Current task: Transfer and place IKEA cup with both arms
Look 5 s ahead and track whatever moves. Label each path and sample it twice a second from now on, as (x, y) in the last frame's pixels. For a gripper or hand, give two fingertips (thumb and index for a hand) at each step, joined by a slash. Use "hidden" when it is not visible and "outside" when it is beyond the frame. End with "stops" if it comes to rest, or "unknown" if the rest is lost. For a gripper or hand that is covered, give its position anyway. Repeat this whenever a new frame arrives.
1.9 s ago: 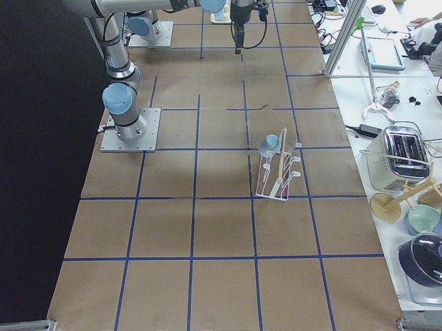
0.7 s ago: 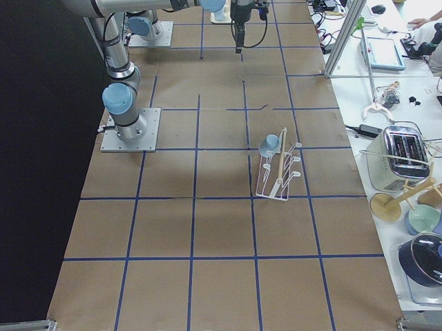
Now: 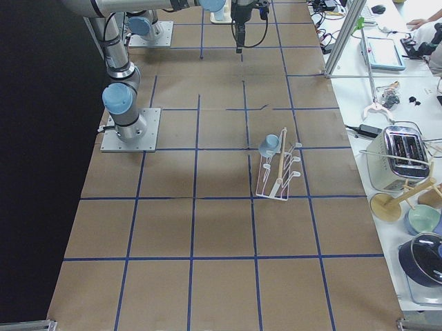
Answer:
human hand: (411, 28)/(405, 24) (411, 27)/(405, 23) (410, 27)/(404, 23) (410, 27)/(404, 23) (410, 27)/(404, 23) (410, 27)/(404, 23) (410, 27)/(404, 23) (410, 27)/(404, 23) (405, 24)/(399, 20) (395, 20)/(389, 14) (386, 15)/(379, 9)
robot's right gripper: (240, 40)/(241, 54) (250, 53)/(251, 67) (263, 81)/(267, 98) (274, 108)/(279, 126) (271, 118)/(276, 136) (266, 124)/(271, 142) (267, 130)/(271, 147) (265, 132)/(269, 149) (267, 134)/(271, 151) stops

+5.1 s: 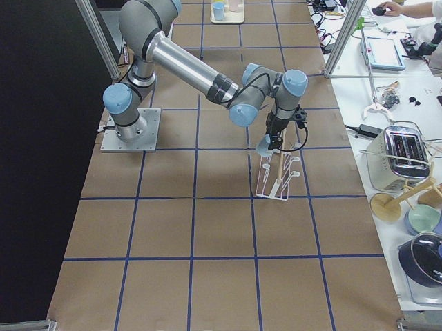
light blue cup: (266, 146) (263, 132) (258, 112) (255, 98) hidden hidden hidden hidden hidden hidden hidden
robot's right gripper: (267, 137)/(270, 149) (272, 132)/(275, 144) (266, 111)/(269, 124) (248, 71)/(250, 86) (237, 28)/(235, 45) (227, 9)/(225, 25) (227, 6)/(224, 21) outside/(226, 14) outside/(227, 13) stops

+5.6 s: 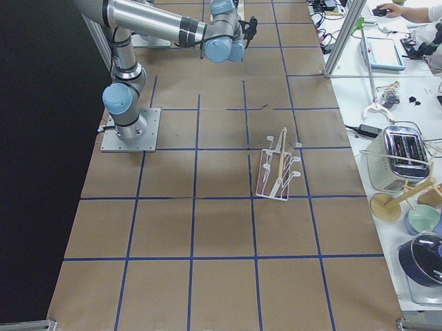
light blue cup: hidden hidden hidden hidden hidden (235, 3) (235, 4) (235, 7) (234, 10) stops
robot's left gripper: outside outside outside outside (226, 7)/(226, 7) (231, 2)/(231, 2) (237, 1)/(237, 1) (237, 6)/(237, 7) (236, 9)/(235, 10) (236, 4)/(234, 10) outside/(232, 3)
robot's right gripper: outside/(229, 12) outside/(229, 12) outside/(230, 14) outside/(233, 15) (246, 3)/(241, 24) (250, 46)/(248, 67) (253, 61)/(252, 81) (245, 49)/(245, 65) (242, 46)/(243, 60) stops

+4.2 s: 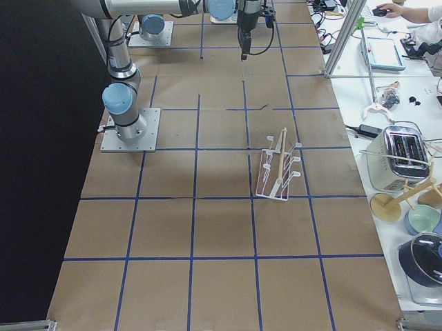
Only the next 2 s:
robot's left gripper: (236, 8)/(235, 11) outside/(233, 7) outside outside outside

